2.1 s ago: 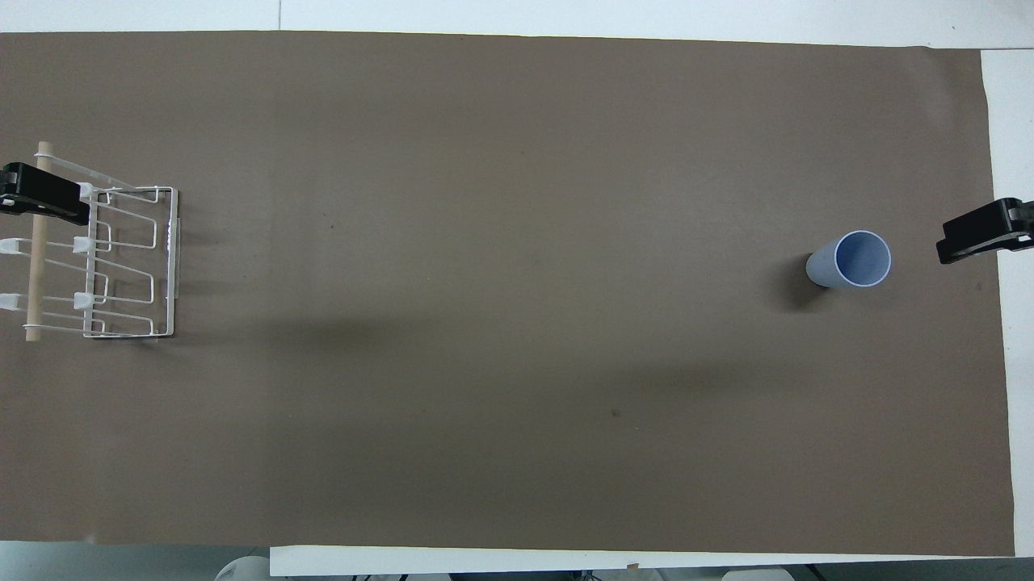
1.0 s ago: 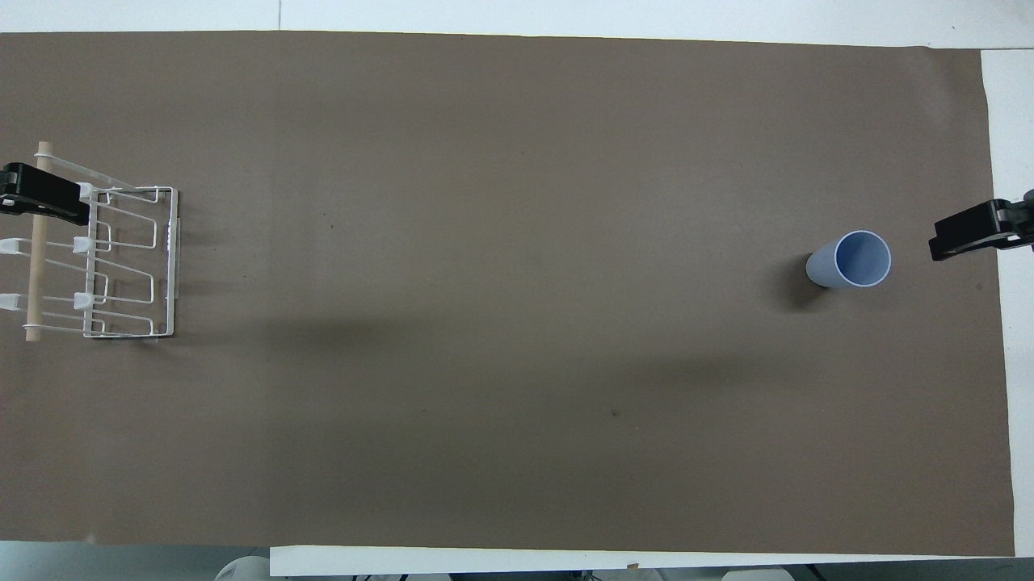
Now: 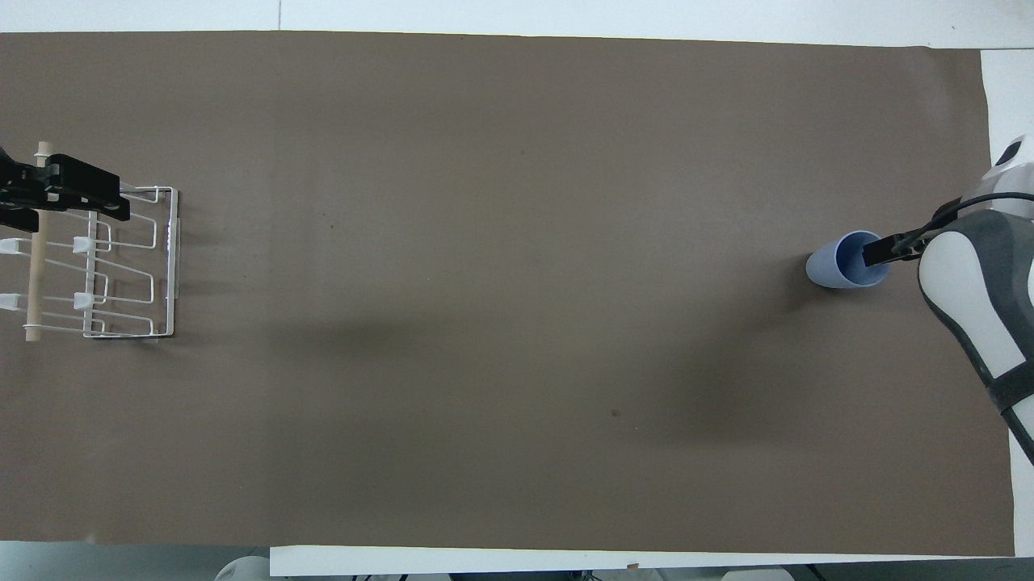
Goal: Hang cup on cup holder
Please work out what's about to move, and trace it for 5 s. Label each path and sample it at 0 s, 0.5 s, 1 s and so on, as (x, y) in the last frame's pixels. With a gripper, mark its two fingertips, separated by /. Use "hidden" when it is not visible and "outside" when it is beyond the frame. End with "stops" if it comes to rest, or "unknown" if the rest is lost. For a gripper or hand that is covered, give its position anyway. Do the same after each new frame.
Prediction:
blue plastic cup: (848, 261) (848, 261) (850, 273) (846, 263) (772, 258) (637, 272) (513, 287) (499, 289) (495, 290) (501, 299) (478, 299)
robot's left gripper: (115, 210)/(29, 220) (192, 238)/(124, 291) (221, 238)/(190, 316) (276, 244)/(258, 324) (295, 239)/(291, 322) (371, 232)/(376, 314) (460, 231)/(473, 312) (500, 253)/(510, 333) (504, 258)/(512, 327) (510, 268)/(516, 337) (470, 266)/(471, 332)
robot's right gripper: (932, 246)/(870, 257) (905, 260)/(854, 270) (879, 268)/(863, 271) (885, 261)/(882, 261) (792, 259)/(789, 259) (635, 268)/(632, 268) (525, 292)/(523, 291) (521, 293)/(519, 293) (513, 298)/(511, 297) (529, 288)/(510, 284) (694, 243)/(650, 241)

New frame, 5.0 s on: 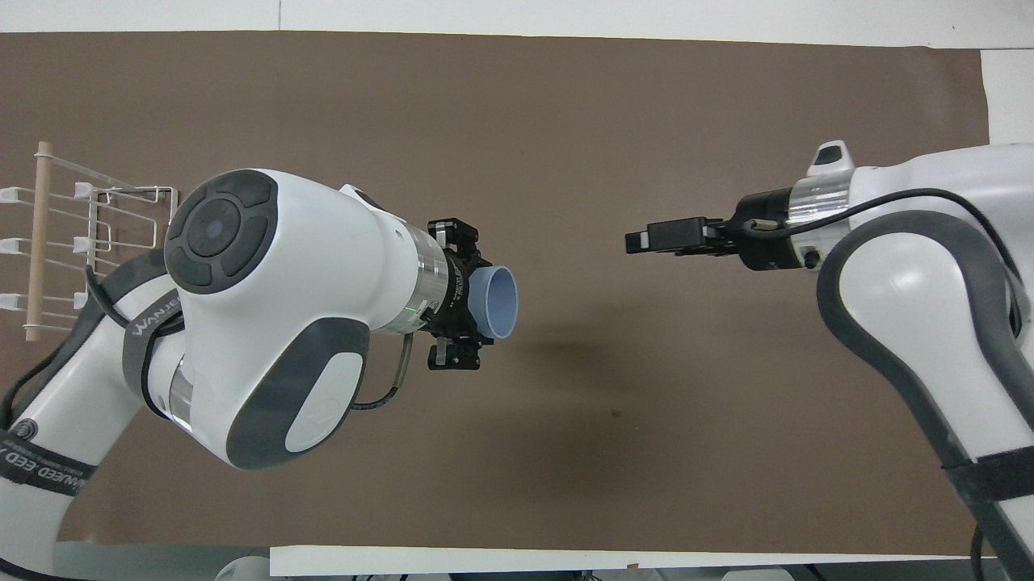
blue plastic cup: (478, 299) hidden (136, 239) (87, 215) (54, 193) (57, 183) (62, 177) (75, 176) (110, 200) hidden (110, 200)
robot's left gripper: (477, 267)/(478, 334) (325, 260)/(307, 320) (203, 237)/(192, 291) (72, 188)/(68, 250) (62, 170)/(55, 231) (66, 165)/(57, 223) (72, 157)/(61, 213) (76, 153)/(65, 209) (61, 136)/(52, 202) (22, 116)/(15, 188) outside
robot's right gripper: (681, 246)/(638, 243) (871, 228)/(809, 238) outside/(969, 255) outside/(950, 266) outside/(956, 272) stops

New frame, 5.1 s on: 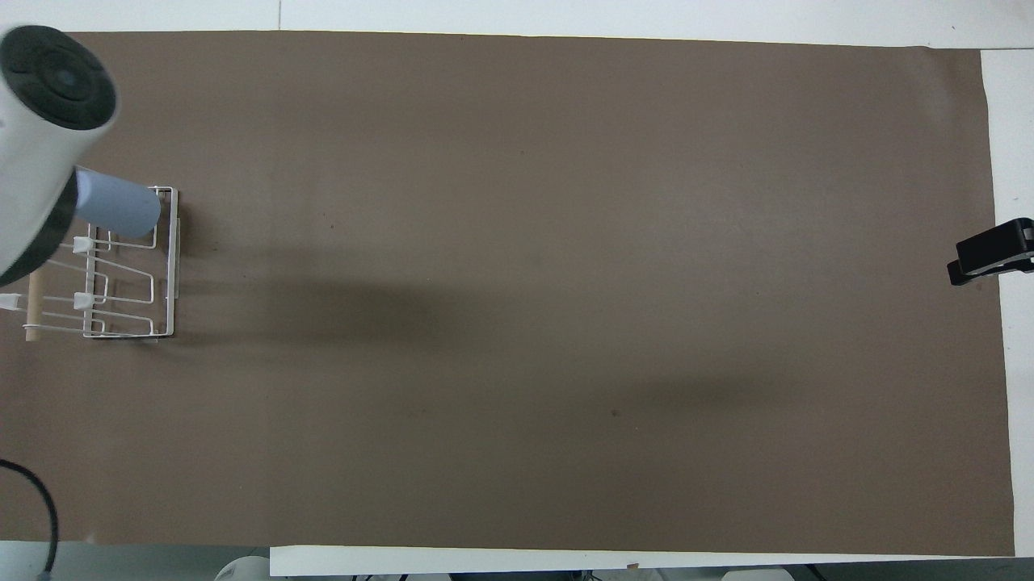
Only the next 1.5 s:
robot's left gripper: outside outside (97, 228)/(9, 255) (138, 235)/(51, 243)

